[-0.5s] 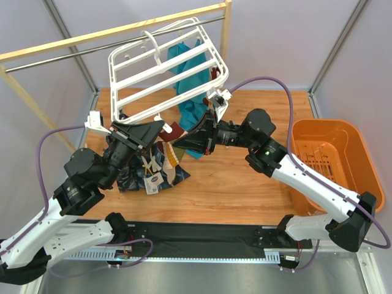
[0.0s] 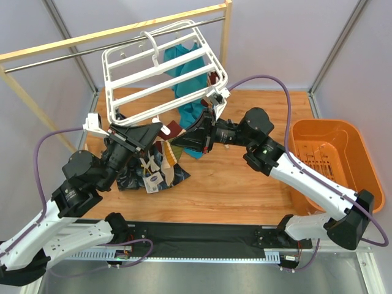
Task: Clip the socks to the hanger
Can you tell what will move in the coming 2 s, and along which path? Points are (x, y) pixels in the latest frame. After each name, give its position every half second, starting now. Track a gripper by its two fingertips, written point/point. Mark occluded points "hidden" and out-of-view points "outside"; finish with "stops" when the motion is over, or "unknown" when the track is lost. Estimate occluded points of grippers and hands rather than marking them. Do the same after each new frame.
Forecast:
striped beige sock with maroon cuff: (170, 148) (167, 146) (168, 144) (171, 145) (167, 139)
robot's left gripper: (160, 125)/(160, 123) (160, 133)/(161, 124) (143, 144)/(146, 137) (139, 151)/(151, 152) (177, 163)/(196, 169)
robot's right gripper: (171, 140)/(171, 140) (166, 139)/(166, 138) (163, 138)/(168, 131) (194, 148)/(207, 142) (231, 175)/(251, 174)

